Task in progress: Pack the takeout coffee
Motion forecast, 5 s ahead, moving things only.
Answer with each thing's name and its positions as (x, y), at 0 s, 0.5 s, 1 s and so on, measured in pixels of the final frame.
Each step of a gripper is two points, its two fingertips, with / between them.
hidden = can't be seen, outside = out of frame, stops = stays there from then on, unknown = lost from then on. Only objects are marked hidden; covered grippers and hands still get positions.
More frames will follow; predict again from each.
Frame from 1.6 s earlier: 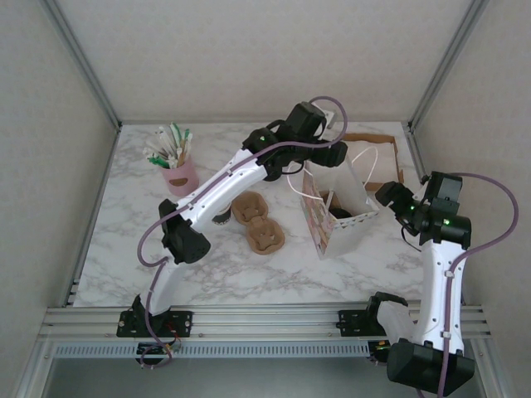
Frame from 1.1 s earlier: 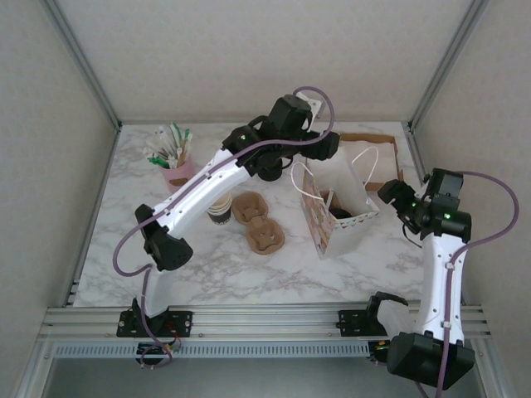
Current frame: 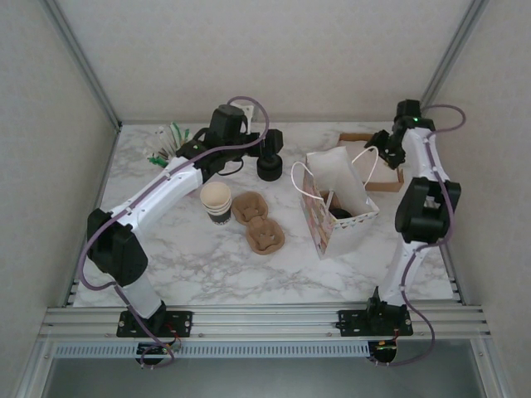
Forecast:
white paper napkin: (369, 162) (369, 162) (369, 162) (369, 162) (369, 161) (370, 152) (373, 142) (379, 127) (392, 106) (401, 91) (385, 99)
robot's left gripper: (251, 138)/(278, 137) (251, 137)/(278, 136) (263, 136)/(289, 135) (263, 135)/(290, 134) (263, 136)/(290, 134) (263, 136)/(290, 134) (264, 136)/(290, 135) (261, 136)/(288, 135) (259, 130)/(286, 130) (258, 129)/(286, 132) (253, 135)/(281, 142)
robot's right gripper: (371, 150)/(385, 162) (363, 155)/(377, 162) (361, 164)/(374, 170) (365, 165)/(372, 168) (369, 159)/(373, 161) (371, 156)/(373, 157) (377, 146)/(377, 146) (385, 129)/(385, 129) (403, 106)/(403, 106) (409, 97)/(409, 97) (395, 104)/(395, 104)

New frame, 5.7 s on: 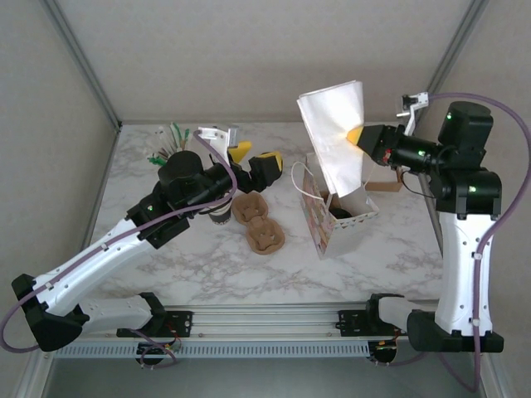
white paper napkin: (338, 134) (337, 153) (336, 172) (338, 179) stops
robot's left gripper: (251, 144)/(278, 153) (260, 148)/(287, 155) (285, 168)/(298, 170) (291, 170)/(294, 171) (291, 170)/(294, 171) (287, 169)/(298, 171) (263, 155)/(290, 160) (217, 164)/(246, 164) (185, 190)/(215, 182) (143, 203)/(170, 186) (125, 210)/(153, 195)
robot's right gripper: (350, 136)/(350, 136) (345, 160)/(345, 160) (346, 174)/(346, 174) (349, 180)/(349, 180) (341, 187)/(341, 187) (335, 192)/(341, 192) (334, 177)/(360, 176) (359, 165)/(398, 167) (389, 171)/(427, 184) (410, 191)/(438, 212) (393, 203)/(417, 222)

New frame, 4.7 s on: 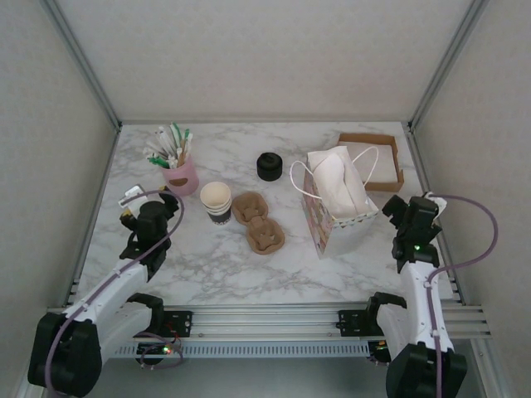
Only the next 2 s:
robot's left gripper: (132, 207)/(159, 190) (126, 209)/(154, 195) (130, 199)/(157, 186) (134, 195)/(163, 184) (138, 194)/(167, 186)
robot's right gripper: (399, 202)/(425, 222) (391, 199)/(415, 217) (364, 194)/(391, 204) (353, 191)/(381, 196) (352, 190)/(379, 194)

